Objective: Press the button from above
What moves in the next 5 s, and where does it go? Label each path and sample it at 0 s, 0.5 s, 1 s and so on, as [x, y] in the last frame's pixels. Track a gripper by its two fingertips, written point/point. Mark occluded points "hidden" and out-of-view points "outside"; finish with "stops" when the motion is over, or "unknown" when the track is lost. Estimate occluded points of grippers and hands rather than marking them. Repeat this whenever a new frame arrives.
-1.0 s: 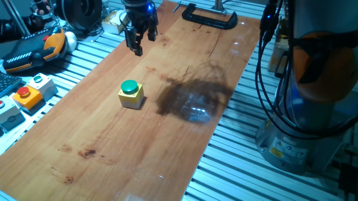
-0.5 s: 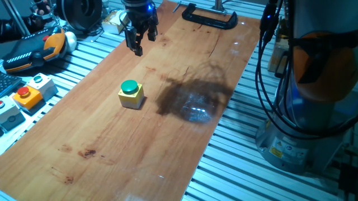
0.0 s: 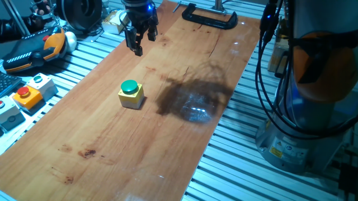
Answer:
gripper: [139, 54]/[153, 40] [143, 54]/[150, 43] [147, 51]/[148, 48] [147, 49]/[147, 49] [147, 49]/[147, 49] [147, 49]/[147, 49] [147, 50]/[147, 50] [143, 51]/[143, 51] [131, 63]/[131, 63] [129, 73]/[129, 73] [128, 85]/[128, 85]

